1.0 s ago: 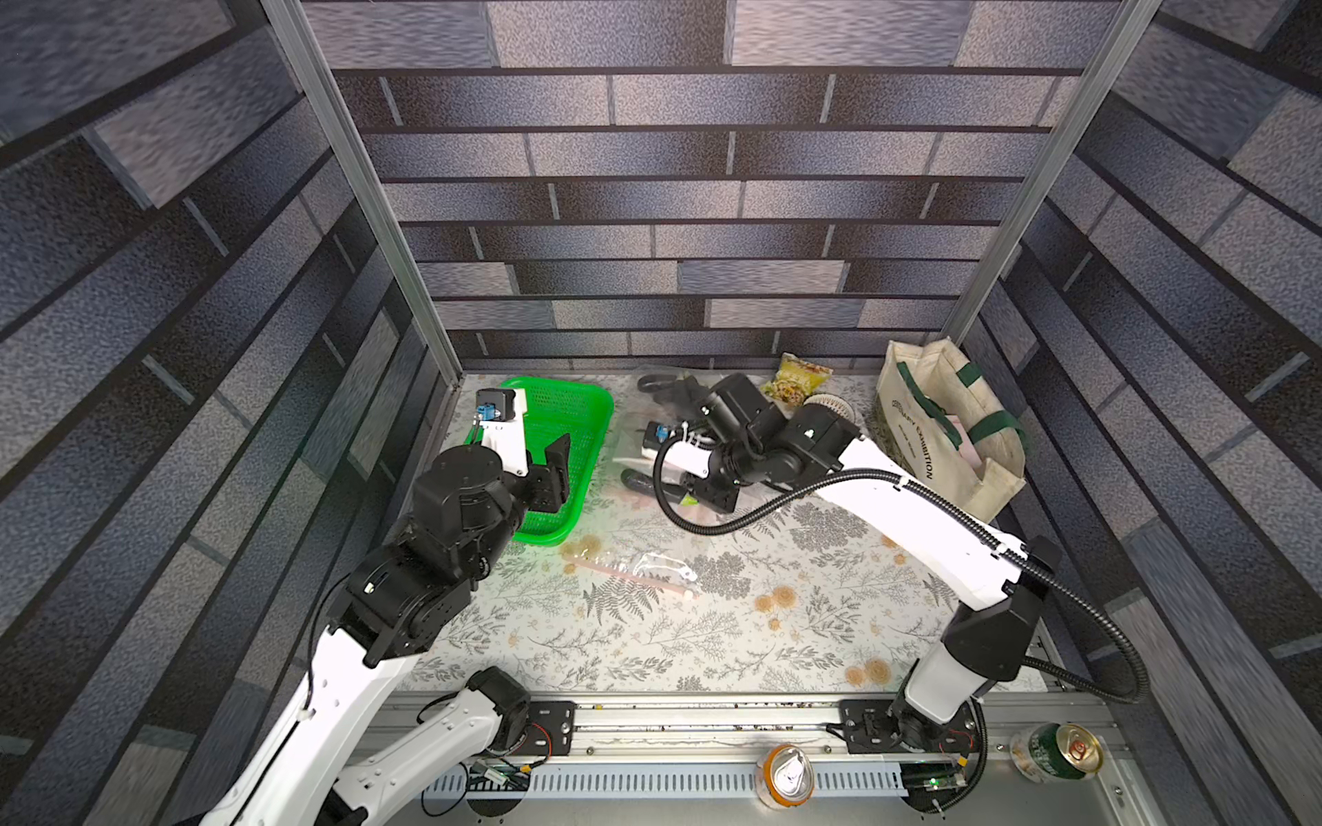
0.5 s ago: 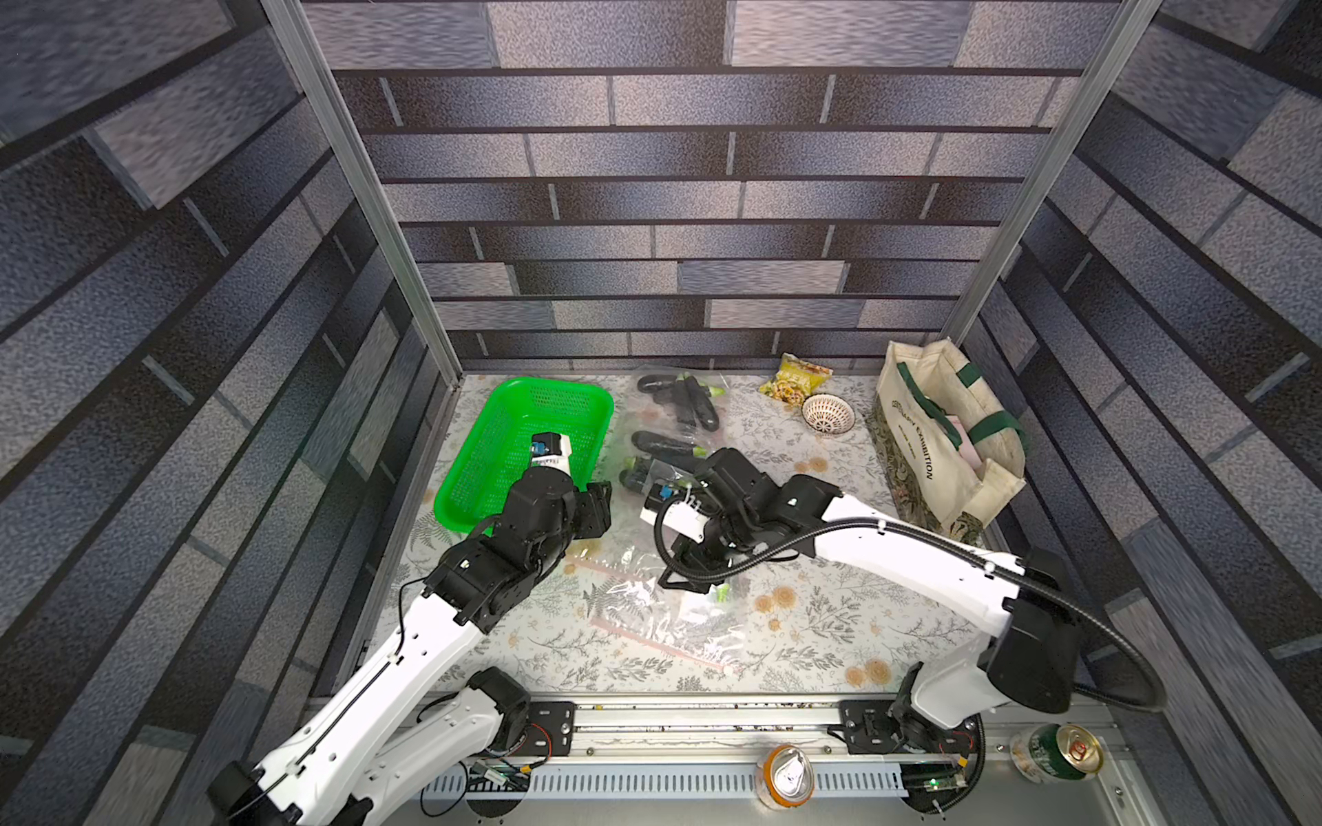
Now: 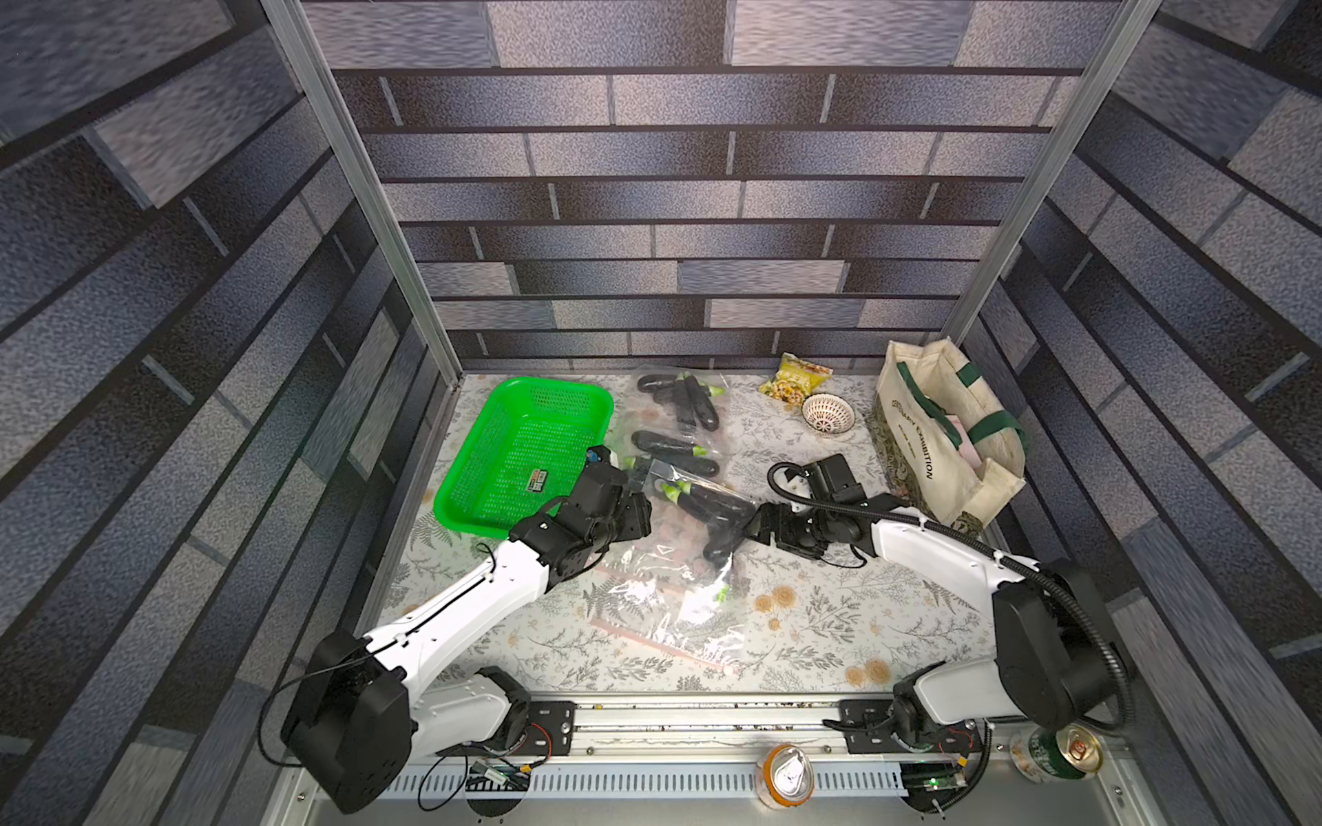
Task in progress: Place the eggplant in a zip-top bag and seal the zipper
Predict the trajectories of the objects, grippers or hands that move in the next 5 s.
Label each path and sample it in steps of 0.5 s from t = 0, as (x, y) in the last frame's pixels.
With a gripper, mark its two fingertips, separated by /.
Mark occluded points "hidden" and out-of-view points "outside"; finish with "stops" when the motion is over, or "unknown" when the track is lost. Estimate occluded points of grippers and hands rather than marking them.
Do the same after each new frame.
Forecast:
zip-top bag with large eggplants: (680, 589) (680, 589) (682, 590) (694, 597) (699, 604) (699, 608) stops
zip-top bag with several eggplants: (657, 518) (658, 520) (659, 520) (667, 527) (666, 534) (664, 536) (664, 537) stops
zip-top bag with two eggplants: (671, 456) (673, 458) (673, 458) (685, 463) (691, 468) stops
robot's left gripper: (616, 512)/(649, 507) (617, 507)/(655, 496) (630, 450)/(673, 438) (653, 474)/(693, 460) (628, 454)/(671, 437) (603, 484)/(648, 465) (493, 470)/(541, 439) (558, 501)/(600, 477) (576, 474)/(622, 459) (505, 504)/(558, 496) (486, 496)/(538, 485)
robot's right gripper: (743, 533)/(775, 543) (735, 522)/(748, 528) (741, 520)/(744, 521) (754, 516)/(755, 517) (756, 514)/(756, 514) (731, 508)/(742, 518) (808, 456)/(848, 475) (814, 477)/(852, 494) (835, 474)/(873, 493) (852, 497)/(900, 504) (838, 489)/(883, 490)

